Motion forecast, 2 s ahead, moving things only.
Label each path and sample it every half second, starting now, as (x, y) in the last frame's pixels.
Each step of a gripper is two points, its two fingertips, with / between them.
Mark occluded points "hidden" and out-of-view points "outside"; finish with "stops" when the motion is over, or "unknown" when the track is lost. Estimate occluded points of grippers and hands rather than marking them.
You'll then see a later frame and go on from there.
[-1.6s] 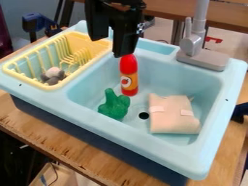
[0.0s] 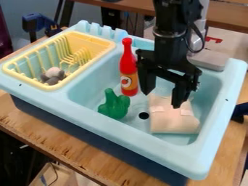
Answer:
folded beige cloth: (173, 115) (173, 116) (173, 116) (168, 124) (160, 136)
black robot gripper: (147, 94)/(176, 107) (151, 99)/(180, 113) (156, 105)/(184, 119) (153, 115)/(181, 130) (146, 128)/(173, 144)

